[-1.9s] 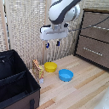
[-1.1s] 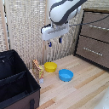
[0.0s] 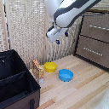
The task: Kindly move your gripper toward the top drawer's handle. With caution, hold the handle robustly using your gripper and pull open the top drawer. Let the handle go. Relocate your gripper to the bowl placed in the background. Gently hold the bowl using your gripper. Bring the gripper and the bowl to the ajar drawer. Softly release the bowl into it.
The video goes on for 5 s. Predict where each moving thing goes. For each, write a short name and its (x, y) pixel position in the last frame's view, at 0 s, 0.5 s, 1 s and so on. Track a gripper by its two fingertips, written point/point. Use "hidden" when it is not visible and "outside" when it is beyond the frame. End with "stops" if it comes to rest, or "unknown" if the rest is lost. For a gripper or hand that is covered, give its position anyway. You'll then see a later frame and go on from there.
brown fabric drawer with silver handle: (99, 27) (99, 27) (99, 27) (99, 27) (99, 27) (99, 27) (99, 27) (99, 27) (99, 27) (98, 28) (95, 29)
gripper: (66, 37)/(59, 43) (69, 33)/(63, 41) (71, 30)/(66, 39) (76, 28)/(71, 37) (86, 27)/(81, 37) (96, 23)/(91, 33) (103, 22)/(99, 33) (104, 25)/(100, 35) (104, 26)/(102, 31) (102, 27)/(101, 28) (97, 30)/(96, 31)

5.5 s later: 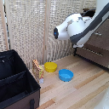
gripper: (92, 32)/(91, 34) (90, 31)/(88, 38) (83, 32)/(81, 42) (77, 37)/(74, 46) (74, 40)/(69, 49) (71, 46)/(65, 53) (68, 51)/(61, 57) (62, 53)/(56, 58) (61, 54)/(55, 58) (62, 55)/(54, 59) (61, 60)/(53, 63)

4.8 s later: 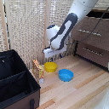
yellow bowl: (51, 67) (51, 66) (51, 66) (50, 65) (49, 64) (50, 54) (53, 43) (57, 31) (63, 19) (70, 8) (78, 3)
gripper: (61, 58)/(53, 61) (61, 63)/(53, 66) (60, 63)/(54, 66) (56, 64)/(55, 64) (55, 62)/(55, 62) (55, 52)/(55, 52) (58, 40)/(57, 40) (63, 27)/(63, 27) (70, 14)/(70, 14) (78, 2)/(78, 2) outside

